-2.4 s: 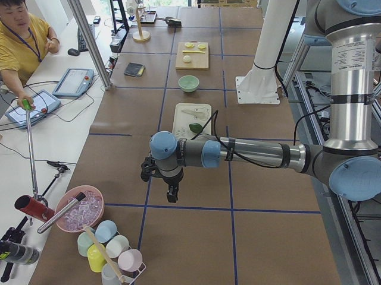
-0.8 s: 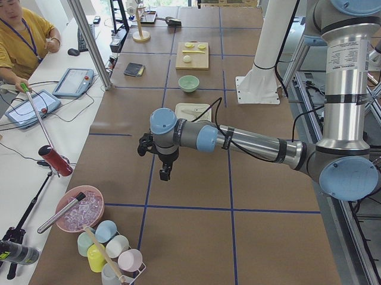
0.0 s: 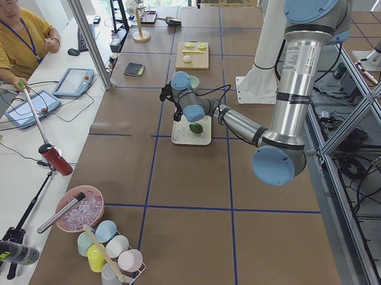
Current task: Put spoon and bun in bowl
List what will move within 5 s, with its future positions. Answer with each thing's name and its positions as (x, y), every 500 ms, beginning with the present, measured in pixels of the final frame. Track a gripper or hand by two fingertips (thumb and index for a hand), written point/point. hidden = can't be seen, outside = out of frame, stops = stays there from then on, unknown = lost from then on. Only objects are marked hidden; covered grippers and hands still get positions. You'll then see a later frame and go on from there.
white spoon: hidden (193, 113) (193, 113) (193, 113) (193, 113) (193, 113) (192, 104) (188, 92) (184, 80) (183, 82) (183, 84)
red cylindrical bottle: (55, 160) (55, 160) (55, 160) (55, 160) (55, 160) (55, 160) (55, 160) (56, 135) (56, 93) (36, 78) (16, 63)
reacher tool with green handle: (39, 122) (41, 114) (53, 97) (61, 90) (63, 92) stops
hand on the left: (21, 84)/(28, 88) (25, 75)/(32, 78) (35, 62)/(41, 65) (39, 67)/(42, 70) (37, 91)/(34, 96) (55, 121)/(48, 128) (63, 143)/(49, 156) (60, 128)/(50, 141) (52, 94)/(54, 102) (33, 78)/(36, 85) (14, 62)/(17, 68)
hand on the right: (47, 40)/(45, 47) (47, 41)/(44, 47) (43, 46)/(43, 52) (45, 51)/(48, 55) (51, 54)/(60, 55) (53, 56)/(62, 55) outside outside (52, 56)/(61, 56) (51, 55)/(60, 55) (49, 54)/(58, 54)
robot's left gripper: (180, 119)/(187, 106) (187, 111)/(193, 101) (189, 113)/(194, 106) (189, 115)/(194, 109) (189, 115)/(193, 110) (190, 113)/(192, 111) (189, 107)/(190, 106) (185, 87)/(186, 85) (184, 81)/(184, 79) (184, 83)/(184, 80) (185, 86)/(184, 83)

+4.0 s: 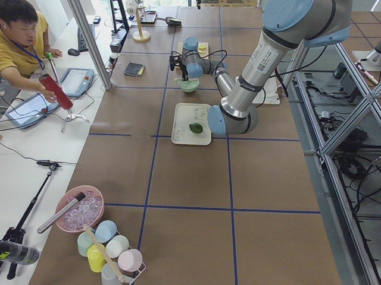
red cylindrical bottle: (56, 91) (35, 77) (15, 62) (15, 55) (25, 54) (20, 54) (15, 54) (13, 54) (16, 57) (19, 60) (17, 52)
hand on the left: (52, 93)/(54, 100) (33, 77)/(35, 84) (14, 62)/(16, 68) (15, 53)/(18, 59) (27, 52)/(31, 58) (23, 52)/(26, 58) (18, 53)/(22, 58) (16, 54)/(19, 59) (18, 55)/(22, 59) (21, 56)/(24, 60) (18, 47)/(22, 52)
hand on the right: (52, 56)/(61, 56) (51, 55)/(60, 55) (49, 54)/(58, 54) (48, 53)/(57, 53) (47, 54)/(55, 53) (45, 55)/(54, 53) (44, 55)/(53, 52) (38, 54)/(46, 52) (24, 50)/(30, 52) (10, 46)/(14, 51) (18, 51)/(22, 53)
robot's left gripper: (184, 81)/(184, 79) (184, 83)/(184, 80) (185, 87)/(184, 83) (184, 91)/(185, 84) (182, 101)/(183, 94) (181, 103)/(183, 95) stops
robot's right gripper: (200, 10)/(199, 7) (200, 10)/(199, 7) (200, 12)/(199, 9) (197, 20)/(196, 17) (191, 36)/(191, 32) (189, 53)/(189, 47) (189, 60)/(189, 54) (188, 62)/(188, 56) (188, 62)/(188, 58) (188, 61)/(188, 59) (187, 67)/(188, 65)

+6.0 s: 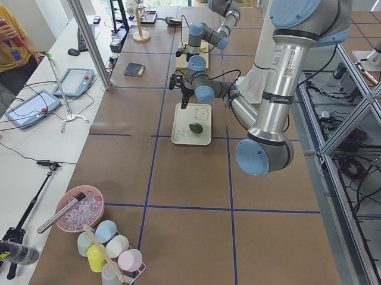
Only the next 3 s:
red cylindrical bottle: (11, 33) (7, 27) (3, 21) hidden hidden hidden (11, 35)
hand on the right: (39, 62)/(45, 58) (38, 63)/(43, 60) (37, 64)/(41, 63) (37, 65)/(40, 64) (37, 65)/(40, 64) (37, 64)/(42, 61) (37, 62)/(44, 58)
robot's left gripper: (183, 108)/(185, 100) (182, 113)/(185, 104) (178, 123)/(183, 115) (170, 148)/(178, 139) (172, 186)/(183, 169) (178, 193)/(187, 174) (172, 188)/(183, 170)
robot's right gripper: (189, 82)/(192, 78) (188, 79)/(192, 73) (187, 56)/(190, 51) (188, 30)/(188, 26) (193, 13)/(192, 8) (196, 7)/(194, 2) (197, 7)/(195, 2)

